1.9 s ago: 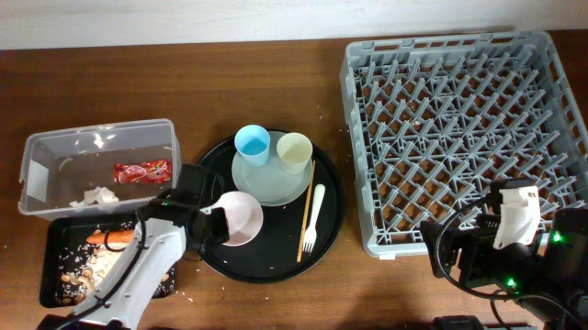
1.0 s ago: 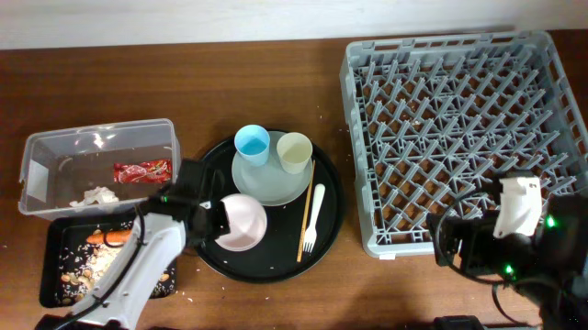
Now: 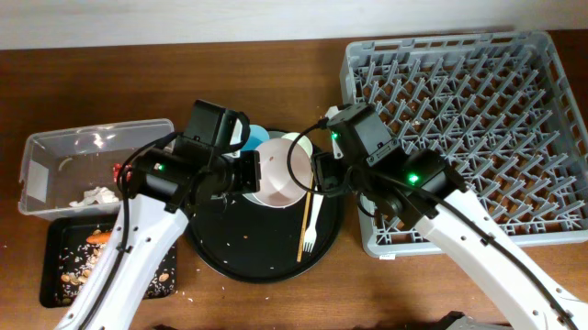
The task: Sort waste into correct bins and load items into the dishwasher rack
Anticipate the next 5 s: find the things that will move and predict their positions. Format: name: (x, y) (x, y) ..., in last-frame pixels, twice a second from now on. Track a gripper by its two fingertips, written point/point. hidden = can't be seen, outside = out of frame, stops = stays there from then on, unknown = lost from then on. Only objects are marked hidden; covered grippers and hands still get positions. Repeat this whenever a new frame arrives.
pink bowl: (279, 172) (294, 176) (296, 176) (297, 175) hidden (469, 60) (456, 65) (436, 73) (426, 82) stops
robot's left gripper: (252, 174)/(252, 174) (268, 176)/(268, 176) (269, 176)/(269, 176) (259, 175)/(277, 174) (204, 154)/(252, 143) stops
robot's right gripper: (313, 169)/(340, 161) (314, 181)/(339, 173) (319, 174)/(331, 171) (325, 169)/(325, 169) (367, 124)/(367, 124) (513, 26)/(513, 26) (454, 49)/(454, 48) (418, 71)/(424, 62) (413, 66)/(448, 43) (411, 124)/(446, 124) (365, 158)/(387, 155)

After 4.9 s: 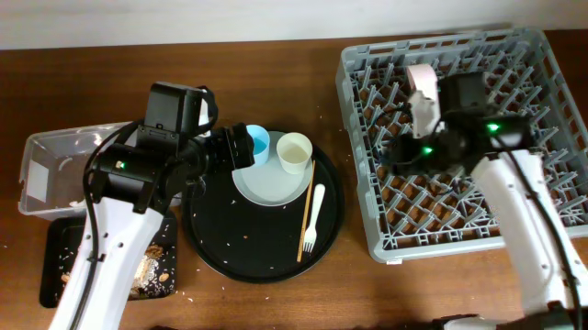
pink bowl: (424, 86) (424, 86) (425, 91) (427, 95) (427, 100) (425, 106) (423, 111) stops
grey dishwasher rack: (462, 142) (462, 142) (463, 148) (464, 154) (464, 160) (463, 166) (462, 171) stops
robot's left gripper: (202, 154)/(251, 143) (202, 154)/(251, 143) (202, 154)/(251, 143) (202, 154)/(251, 143) (202, 154)/(251, 143) (202, 154)/(251, 143) (202, 154)/(251, 143) (202, 154)/(251, 143) (206, 139)/(249, 129) (226, 145)/(241, 142) (233, 149)/(233, 149)
robot's right gripper: (383, 161)/(405, 160) (362, 160)/(365, 159) (360, 151)/(360, 151) (359, 161)/(359, 161) (361, 174)/(361, 174) (360, 184)/(361, 183) (356, 187)/(356, 187) (339, 170)/(370, 169) (397, 125)/(447, 131) stops

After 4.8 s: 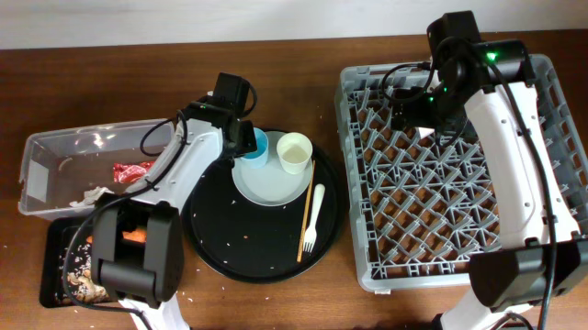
blue cup: (252, 148) (252, 137) (254, 127) (267, 127) (281, 127) (281, 133) (280, 137) (314, 134) (355, 129) (373, 131) (369, 136)
robot's left gripper: (237, 148)/(237, 148) (216, 105)/(216, 105) (234, 117)/(234, 117) (275, 118)/(275, 118) (275, 117)/(275, 117) (272, 130)/(272, 130) (272, 153)/(281, 156) (213, 151)/(240, 154) (208, 153)/(237, 157) (208, 153)/(237, 157) (208, 143)/(237, 149)
robot's right gripper: (397, 125)/(447, 132) (397, 125)/(447, 132) (355, 139)/(386, 136) (310, 159)/(312, 132) (297, 153)/(297, 129) (294, 150)/(295, 135) (298, 144)/(299, 128) (342, 112)/(359, 106) (381, 120)/(402, 117) (369, 134)/(400, 129) (372, 122)/(417, 115)

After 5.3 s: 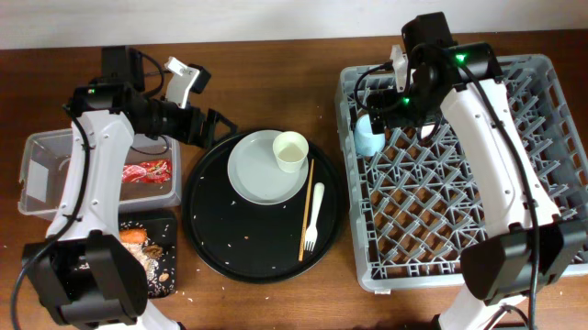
cream cup: (290, 151) (290, 151) (284, 146) (249, 121) (252, 124) (264, 130) (272, 131) (276, 134) (273, 133) (259, 130) (256, 130)
robot's left gripper: (207, 118)/(236, 129) (267, 130)/(290, 132) (269, 155)/(280, 153) (240, 137)/(240, 137) (242, 115)/(242, 115) (261, 121)/(261, 121) (262, 122)/(262, 122) (269, 124)/(269, 124) (263, 120)/(263, 120) (250, 120)/(250, 120) (251, 124)/(251, 124)
robot's right gripper: (372, 125)/(418, 117) (373, 126)/(419, 119) (373, 127)/(419, 120) (373, 132)/(419, 125) (315, 134)/(327, 122) (282, 147)/(286, 131) (283, 145)/(286, 130) (282, 143)/(285, 128) (281, 156)/(288, 137) (268, 163)/(275, 138) (267, 148)/(269, 134)

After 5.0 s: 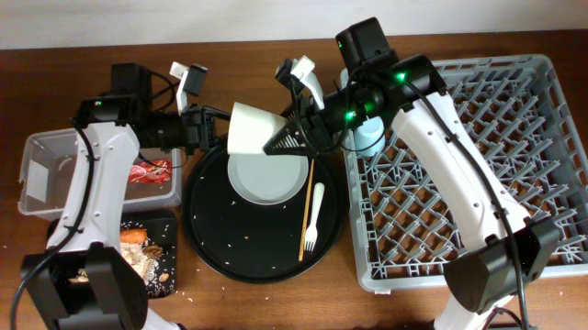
cream cup: (256, 130) (278, 138) (384, 149) (388, 164) (384, 182) (381, 181) (377, 177) stops
robot's left gripper: (251, 124)/(251, 124) (248, 150)/(251, 151) (237, 155)/(242, 156) (237, 155)/(242, 156) (236, 155)/(243, 156) (236, 156)/(243, 157) (236, 157)/(243, 157) (219, 158)/(233, 158) (218, 173)/(235, 173) stops
robot's right gripper: (267, 148)/(269, 134) (275, 137)/(278, 124) (386, 148)/(407, 147) (382, 168)/(404, 166) (370, 176)/(415, 171) (401, 181)/(402, 181) (360, 172)/(382, 171) (362, 174)/(404, 171) (342, 153)/(370, 149) (347, 162)/(360, 161) (353, 170)/(356, 170)

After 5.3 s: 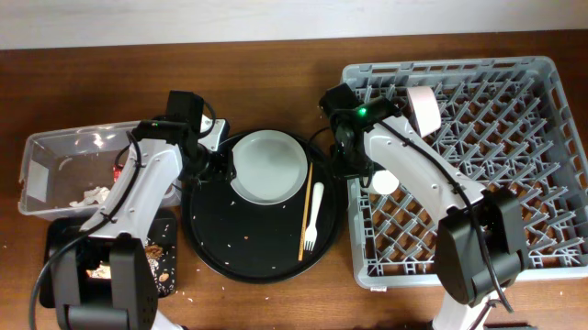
robot's left gripper: (218, 175)/(235, 175) (218, 177)/(235, 177) (217, 180)/(234, 180) (217, 181)/(234, 181) (217, 182)/(234, 182) (217, 183)/(234, 183) (217, 183)/(234, 183) (217, 183)/(234, 183) (216, 183)/(234, 183) (211, 168)/(245, 165) (235, 177)/(251, 177)
robot's right gripper: (353, 172)/(360, 171) (372, 162)/(394, 158) (401, 184)/(419, 184) (382, 175)/(400, 174) (362, 177)/(396, 174) (331, 167)/(355, 164) (355, 177)/(356, 177) (357, 179)/(359, 179) (351, 163)/(379, 158) (335, 163)/(383, 154) (335, 164)/(383, 155)

